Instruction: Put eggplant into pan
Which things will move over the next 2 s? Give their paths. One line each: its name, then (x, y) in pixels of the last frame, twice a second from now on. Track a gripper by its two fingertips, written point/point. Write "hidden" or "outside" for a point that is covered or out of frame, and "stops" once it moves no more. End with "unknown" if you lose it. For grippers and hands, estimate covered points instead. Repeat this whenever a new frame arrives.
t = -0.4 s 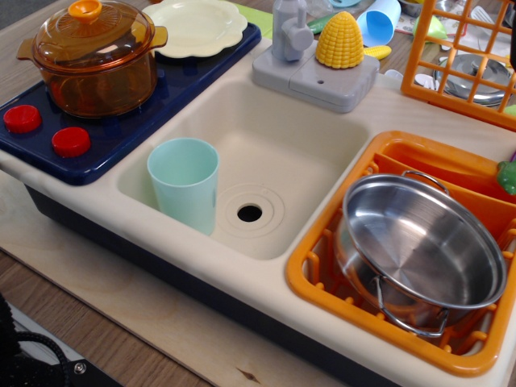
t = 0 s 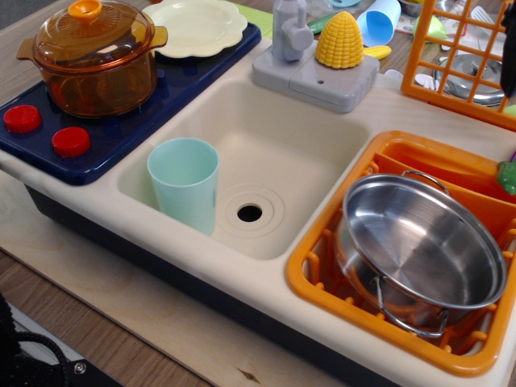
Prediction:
black robot gripper: (508, 96)/(514, 108) (506, 129)/(514, 142) (510, 151)/(514, 164) (514, 153)/(514, 165) outside

